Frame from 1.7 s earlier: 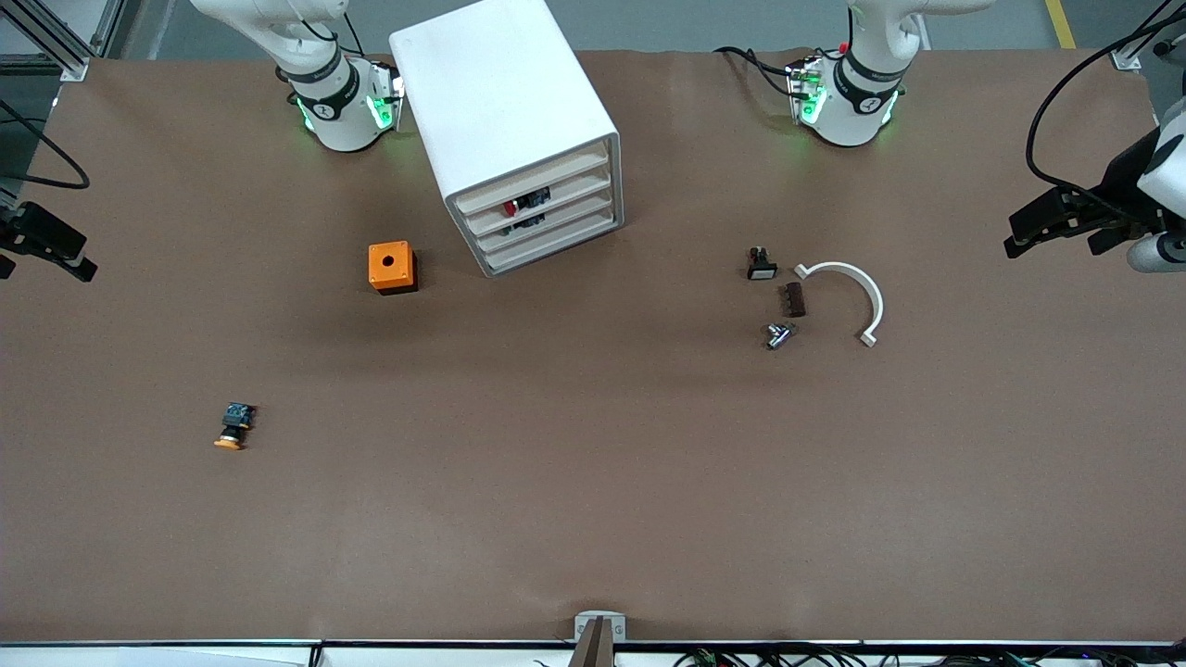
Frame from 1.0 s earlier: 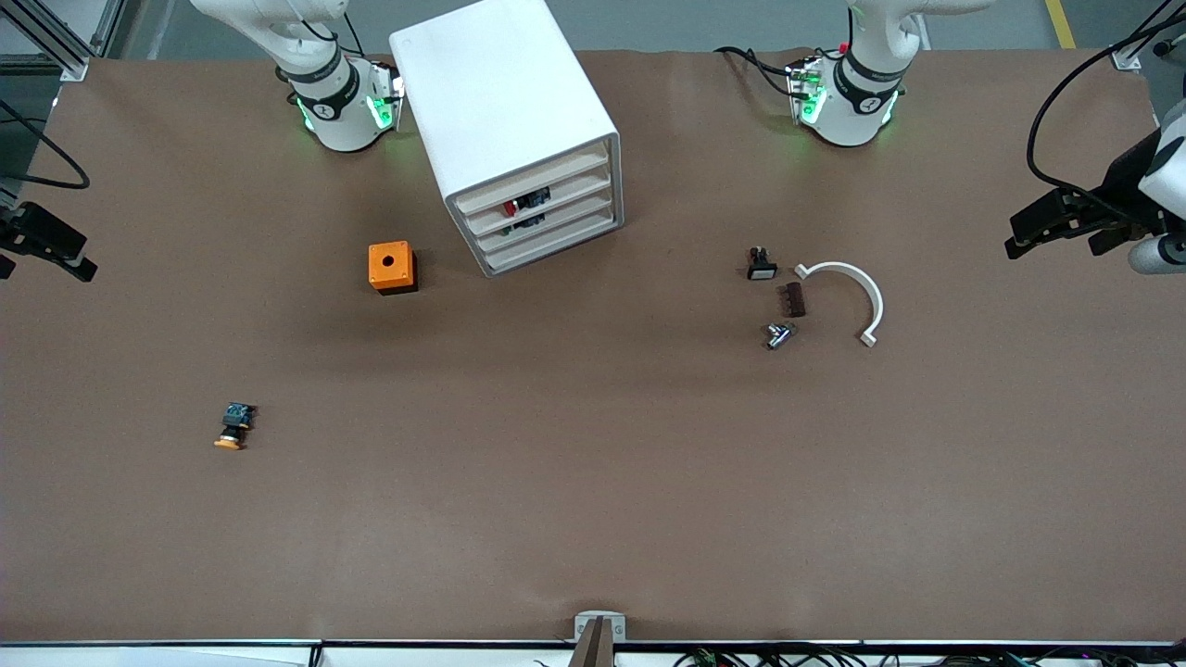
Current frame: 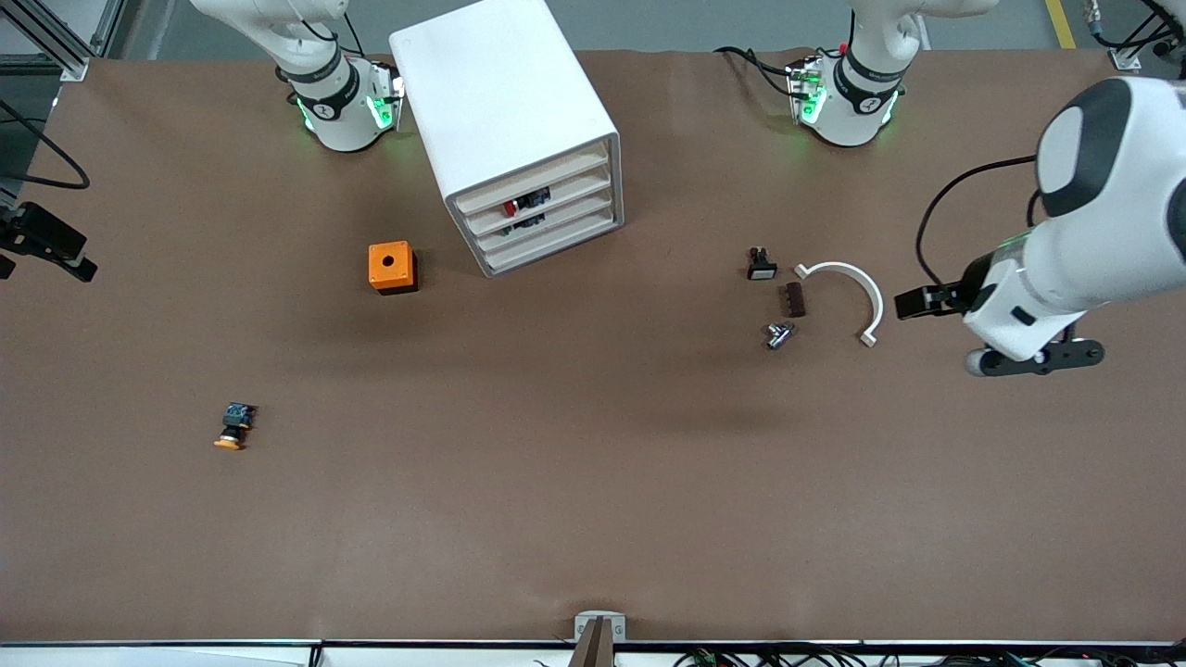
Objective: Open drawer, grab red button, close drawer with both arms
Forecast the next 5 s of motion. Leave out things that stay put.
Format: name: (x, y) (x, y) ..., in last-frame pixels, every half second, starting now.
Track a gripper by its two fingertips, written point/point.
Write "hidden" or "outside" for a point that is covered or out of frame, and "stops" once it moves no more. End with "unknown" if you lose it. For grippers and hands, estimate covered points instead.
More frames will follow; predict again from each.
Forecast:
robot's left gripper: (899, 312)/(965, 304) (798, 328)/(843, 291) (704, 323)/(734, 271) (646, 308)/(663, 254) (622, 283)/(628, 233) (617, 248)/(618, 219) (602, 223)/(602, 198) (587, 201)/(587, 179) (579, 184)/(579, 171) (580, 181)/(580, 176) (585, 195)/(585, 190)

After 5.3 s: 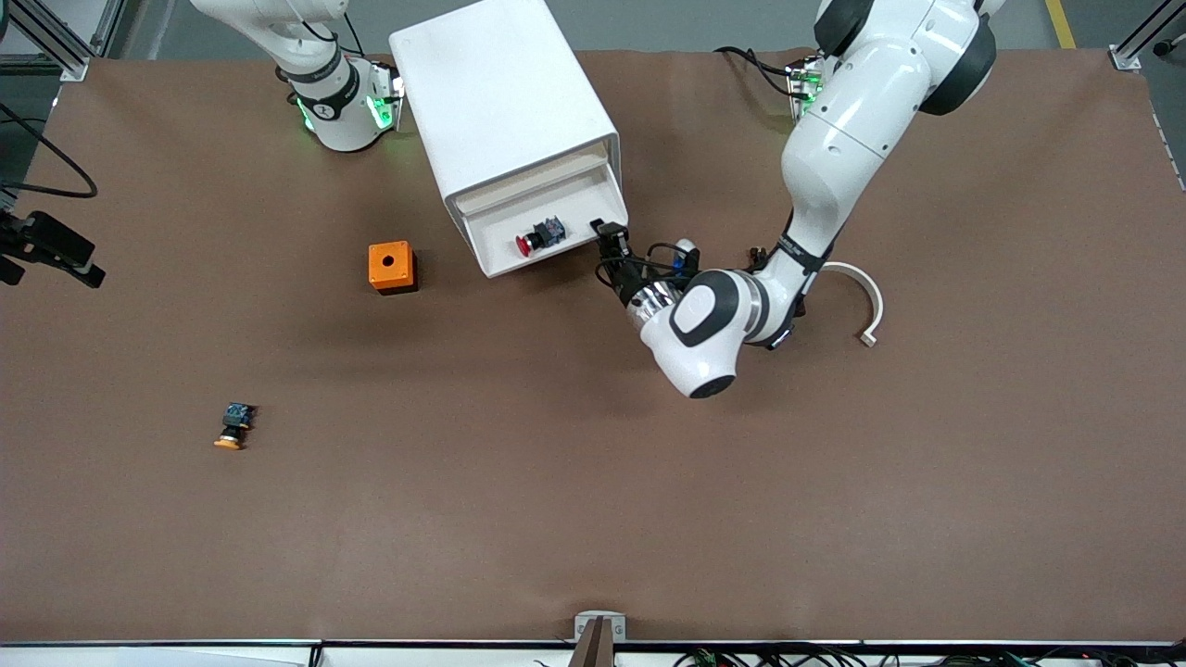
red push button: (541, 235) (545, 245) (549, 254) (549, 254) (549, 254) (549, 254) (549, 254) (541, 261) (485, 295) (359, 351) (284, 387)
robot's left gripper: (593, 226)/(593, 219) (606, 251)/(605, 244) (611, 267)/(611, 248) (631, 313)/(652, 267) (672, 347)/(702, 304) (685, 395)/(716, 353) (694, 407)/(732, 368) (687, 406)/(729, 371) (666, 393)/(711, 360) (640, 374)/(686, 345) (609, 352)/(656, 326)
robot's right gripper: (22, 278)/(98, 281) (125, 314)/(191, 322) (280, 304)/(334, 329) (414, 254)/(456, 293) (495, 242)/(528, 281) (530, 231)/(561, 269) (542, 240)/(563, 265) (542, 248)/(557, 264) (487, 281)/(506, 294) (352, 341)/(375, 350) (278, 374)/(301, 379)

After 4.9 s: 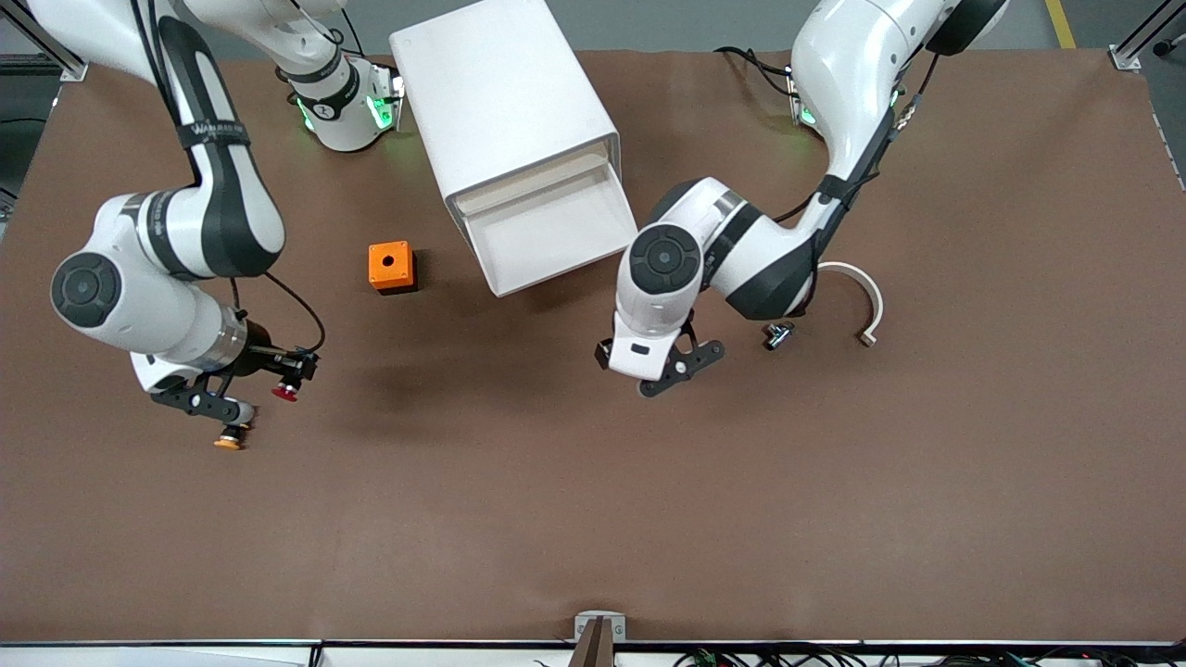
red push button: (291, 380) (260, 411) (274, 421) (277, 428) stops
white drawer: (547, 224) (547, 224) (547, 224) (545, 220) (535, 197) (526, 176) stops
robot's left gripper: (618, 359)/(665, 332) (577, 327)/(626, 305) (554, 302)/(601, 282) (543, 288)/(588, 266) (527, 270)/(570, 246) (514, 253)/(554, 225) (507, 243)/(546, 214) (517, 257)/(556, 227) (604, 306)/(655, 281) (741, 289)/(805, 278) (874, 259)/(941, 253)
robot's right gripper: (286, 367)/(309, 373) (251, 400)/(273, 403) (264, 412)/(285, 415) (264, 422)/(285, 424) (239, 435)/(287, 439) (167, 436)/(224, 435) (96, 393)/(162, 389) (17, 345)/(96, 340) outside/(82, 320) (2, 320)/(83, 315) (18, 310)/(98, 307)

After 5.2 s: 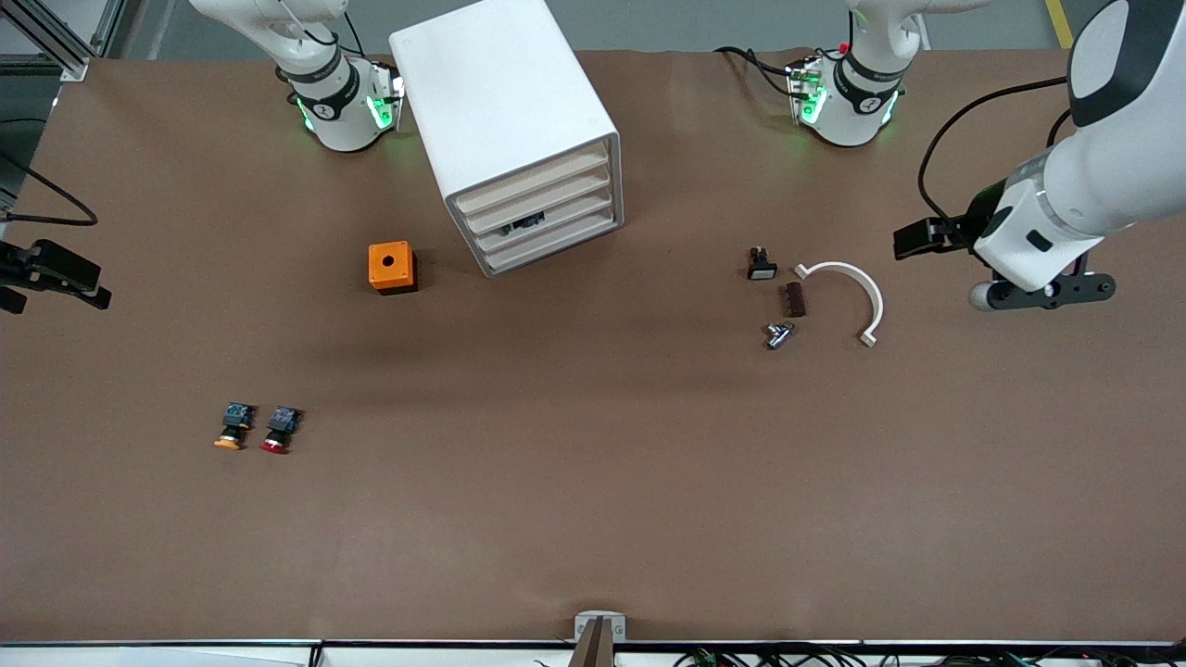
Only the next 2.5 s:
robot's left gripper: (898, 253)/(966, 247) (942, 284)/(1011, 275) (1013, 290)/(1086, 282) (1031, 261)/(1106, 253) (1032, 260)/(1109, 252) (1022, 259)/(1098, 252)

